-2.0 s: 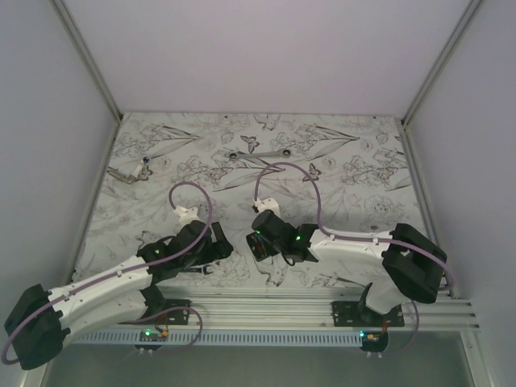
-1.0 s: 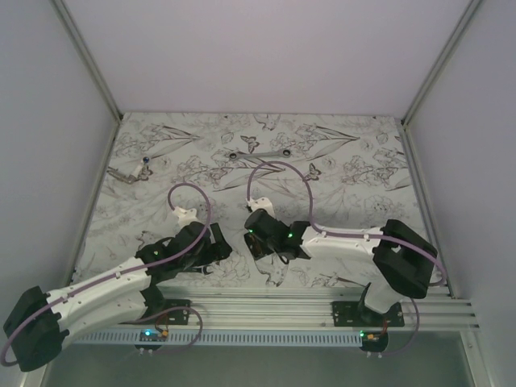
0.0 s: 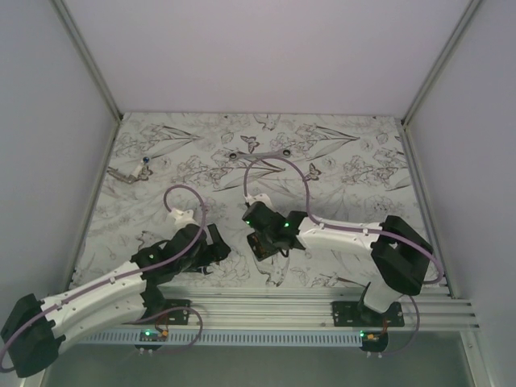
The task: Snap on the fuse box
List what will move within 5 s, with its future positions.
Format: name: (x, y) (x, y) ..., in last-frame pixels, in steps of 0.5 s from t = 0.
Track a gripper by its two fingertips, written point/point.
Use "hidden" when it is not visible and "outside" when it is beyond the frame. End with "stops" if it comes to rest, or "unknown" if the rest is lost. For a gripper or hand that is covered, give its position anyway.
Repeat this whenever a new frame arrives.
black fuse box base: (264, 244) (264, 244) (264, 244) (264, 244) (264, 244) (263, 243) (261, 241) (259, 239) (256, 234) stops
robot's left gripper: (206, 254)/(229, 248) (204, 255)/(227, 249) (204, 255)/(227, 249) (204, 256)/(227, 249) (203, 255)/(226, 248) (203, 253)/(227, 247) (198, 242)/(224, 234) (186, 237)/(212, 225) (166, 214)/(192, 199) (174, 184)/(200, 171) (191, 167)/(207, 153)
robot's right gripper: (266, 242)/(269, 241) (269, 244)/(273, 242) (270, 244)/(271, 244) (268, 244)/(268, 244) (269, 246)/(269, 246) (268, 245)/(272, 242) (288, 263)/(295, 261) (275, 245)/(281, 243) (286, 214)/(304, 211) (300, 199)/(326, 198) (300, 199)/(325, 198)

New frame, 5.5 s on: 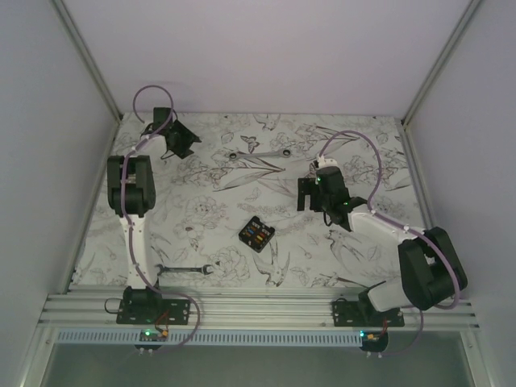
black fuse box base: (256, 234) (256, 234) (256, 234) (256, 234) (256, 234) (256, 234) (256, 234) (256, 233) (247, 232) stops
clear plastic fuse box cover: (211, 143) (211, 143) (212, 142) (215, 139) (229, 153) (243, 196) (234, 218) (231, 223) (236, 226) (254, 231) (278, 242)
robot's left gripper: (195, 153)/(202, 143) (199, 147)/(202, 140) (205, 142)/(205, 140) (207, 142)/(207, 141) (220, 155)/(221, 153) (232, 198)/(233, 197) (223, 218)/(224, 217) (219, 224)/(221, 223) (219, 226)/(221, 225) (244, 227)/(245, 227) (274, 236)/(276, 236)
robot's right gripper: (299, 201)/(325, 199) (298, 202)/(324, 200) (298, 204)/(323, 202) (296, 205)/(321, 202) (290, 205)/(314, 202) (281, 226)/(302, 221) (266, 246)/(287, 243) (259, 238)/(272, 235) (253, 232)/(262, 228) (278, 215)/(293, 210) (295, 219)/(314, 217)

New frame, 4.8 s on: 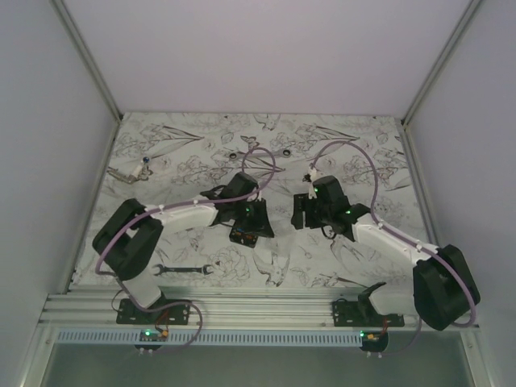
robot's left gripper: (271, 236)/(273, 236) (269, 237)/(278, 235) (240, 227)/(264, 223) (222, 235)/(247, 228) (236, 243)/(260, 235) (228, 244)/(252, 234) (216, 245)/(239, 235) (212, 247)/(235, 238) (212, 248)/(235, 239) (215, 245)/(238, 236) (218, 241)/(232, 235)
robot's right gripper: (292, 221)/(310, 218) (295, 220)/(315, 217) (294, 222)/(316, 219) (289, 225)/(313, 222) (283, 236)/(308, 232) (271, 231)/(297, 230) (267, 229)/(294, 229) (271, 235)/(298, 236) (273, 242)/(300, 242) (271, 244)/(297, 243) (272, 241)/(297, 238)

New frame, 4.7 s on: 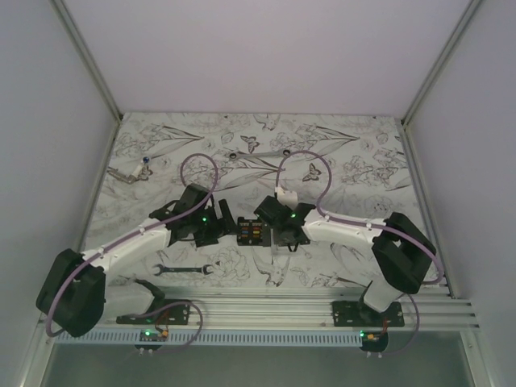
clear plastic fuse box cover: (275, 244) (271, 237) (268, 231) (259, 226) (259, 227) (259, 227) stops
robot's left gripper: (218, 241)/(239, 232) (220, 244)/(226, 241) (230, 244)/(237, 241) (227, 245)/(241, 238) (207, 250)/(226, 238) (205, 252)/(225, 239) (205, 252)/(225, 239) (205, 252)/(225, 239) (208, 251)/(228, 238) (227, 238)/(243, 230) (241, 236)/(250, 233)
robot's right gripper: (271, 242)/(297, 240) (271, 239)/(297, 235) (266, 233)/(292, 227) (250, 226)/(275, 218) (247, 228)/(271, 220) (248, 231)/(271, 222) (246, 232)/(271, 222) (246, 232)/(271, 222) (245, 231)/(270, 221) (256, 227)/(279, 219) (264, 224)/(278, 221)

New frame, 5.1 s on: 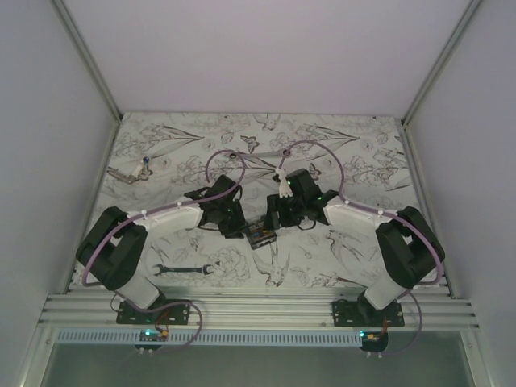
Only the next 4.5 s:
robot's left gripper: (243, 237)/(250, 234) (249, 236)/(252, 235) (245, 239)/(251, 236) (238, 234)/(249, 229) (248, 229)/(254, 226) (248, 231)/(255, 227) (206, 219)/(231, 210) (143, 220)/(171, 211) (146, 210)/(174, 205) (160, 202)/(186, 201)
robot's right gripper: (264, 228)/(276, 225) (268, 236)/(275, 235) (269, 244)/(273, 243) (267, 229)/(277, 229) (270, 230)/(274, 231) (272, 230)/(275, 231) (297, 203)/(319, 203) (343, 194)/(370, 199) (355, 190)/(382, 197) (345, 190)/(371, 192)

